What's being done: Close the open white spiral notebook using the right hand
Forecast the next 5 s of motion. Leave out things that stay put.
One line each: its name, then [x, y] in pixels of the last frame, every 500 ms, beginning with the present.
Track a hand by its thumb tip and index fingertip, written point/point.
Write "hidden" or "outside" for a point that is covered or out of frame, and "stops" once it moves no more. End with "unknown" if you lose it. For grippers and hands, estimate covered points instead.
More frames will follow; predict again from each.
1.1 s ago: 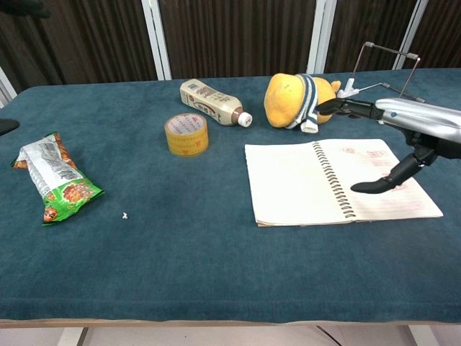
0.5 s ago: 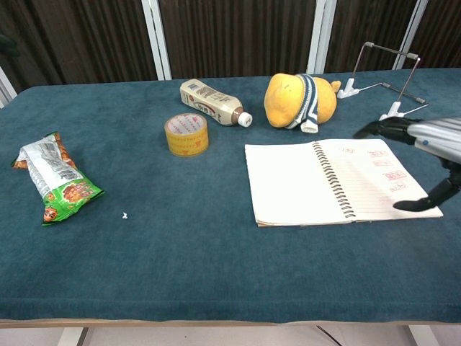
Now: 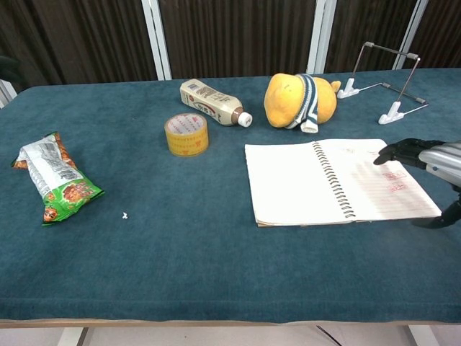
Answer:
white spiral notebook with tan cover: [336, 182] [336, 182] [333, 182] [327, 178] [320, 175] [320, 173] [331, 177] [308, 182] [298, 188] [299, 189] [297, 191]
right robot hand: [412, 222]/[375, 163] [403, 221]/[369, 165] [401, 217]/[370, 166] [393, 202]/[365, 159] [384, 186]/[369, 162] [385, 174]/[385, 170] [397, 171]/[393, 167] [338, 196]/[310, 191] [316, 193]/[263, 173] [339, 166]/[285, 130] [355, 177]/[327, 151]

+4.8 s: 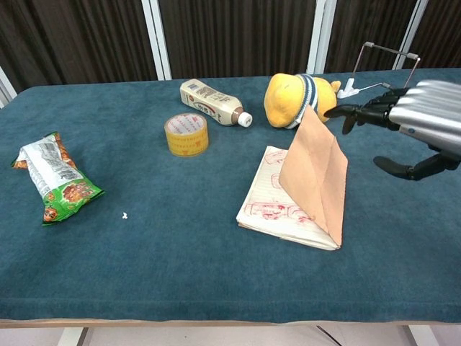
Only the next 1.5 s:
right robot hand: [375, 160]/[344, 133] [336, 193]/[310, 168] [334, 191]/[310, 167] outside

